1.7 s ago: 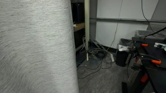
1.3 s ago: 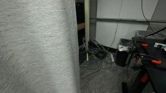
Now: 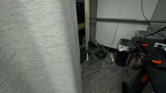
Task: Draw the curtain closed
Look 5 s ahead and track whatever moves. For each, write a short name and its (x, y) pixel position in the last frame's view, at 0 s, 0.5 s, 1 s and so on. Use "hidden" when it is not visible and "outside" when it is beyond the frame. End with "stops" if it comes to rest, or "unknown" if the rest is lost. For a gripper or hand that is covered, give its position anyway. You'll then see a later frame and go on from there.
light gray fabric curtain: (39, 47) (39, 47) (43, 46) (47, 46) (53, 45) (59, 44) (63, 44) (64, 44) (63, 45) stops

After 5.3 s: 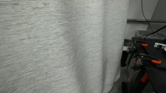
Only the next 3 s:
light gray fabric curtain: (61, 45) (55, 46) (50, 46) (47, 45) (48, 45) (49, 45) (50, 45)

